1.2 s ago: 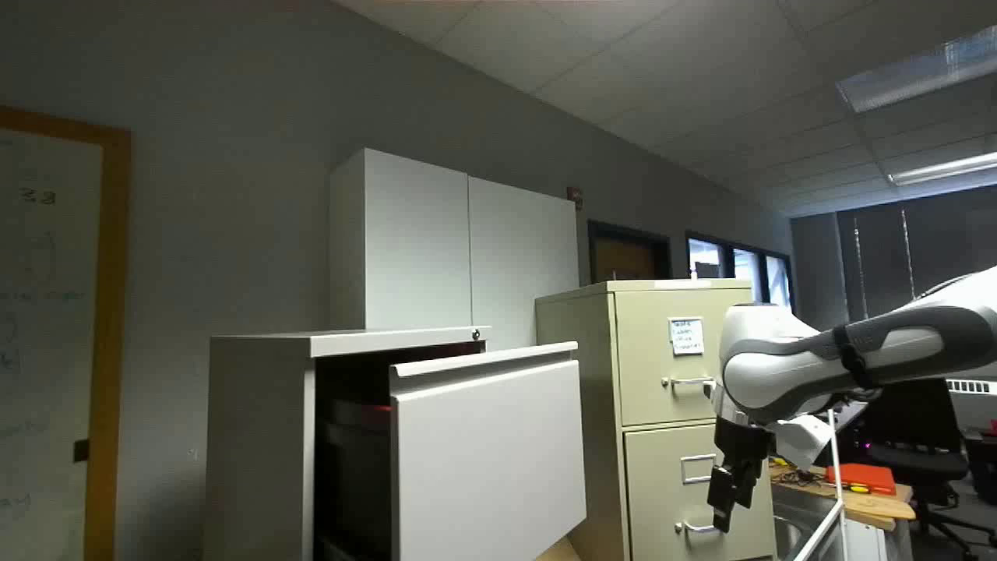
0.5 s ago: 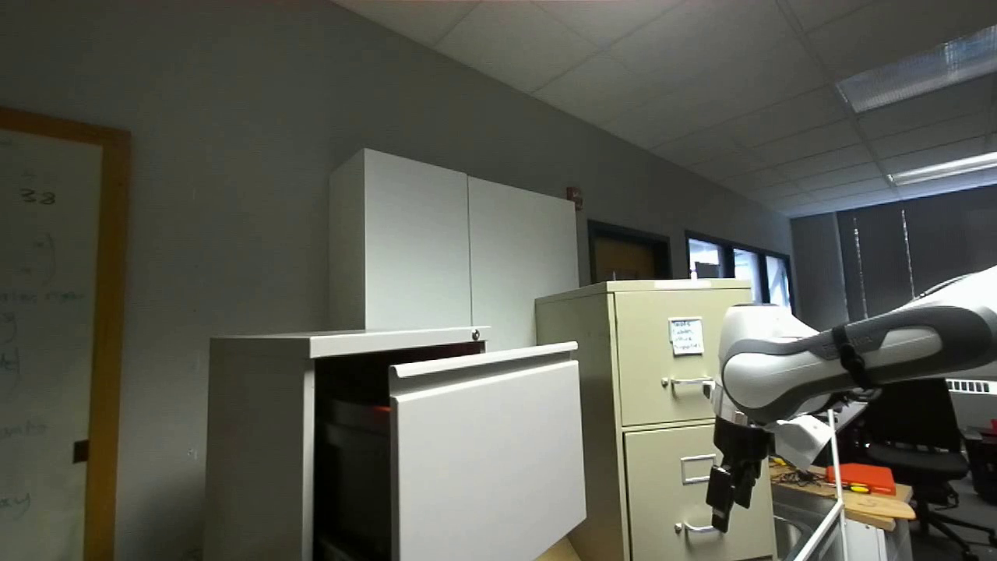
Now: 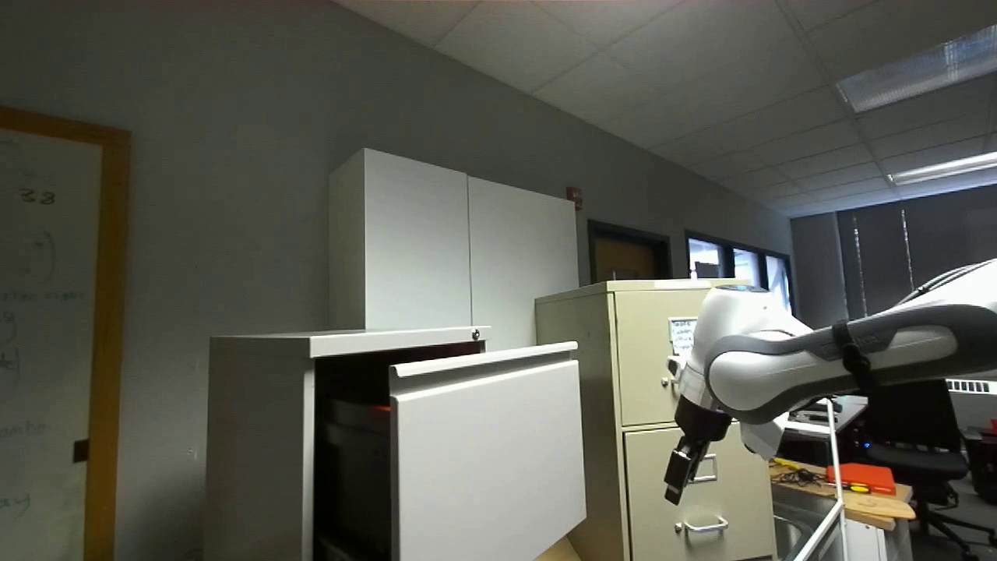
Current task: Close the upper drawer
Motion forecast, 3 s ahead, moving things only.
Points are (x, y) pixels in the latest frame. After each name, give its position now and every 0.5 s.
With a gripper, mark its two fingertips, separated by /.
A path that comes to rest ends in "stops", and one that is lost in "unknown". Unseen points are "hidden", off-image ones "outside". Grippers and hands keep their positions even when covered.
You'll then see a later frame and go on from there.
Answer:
white upper drawer: (461, 455) (461, 455) (461, 455) (458, 454) (452, 453) (432, 452) (414, 447)
gripper: (690, 478)/(675, 502) (613, 431)/(609, 440) (575, 396)/(575, 396) (550, 386)/(550, 387) (521, 371)/(521, 372) (488, 366)/(487, 367) (461, 364)/(460, 365)

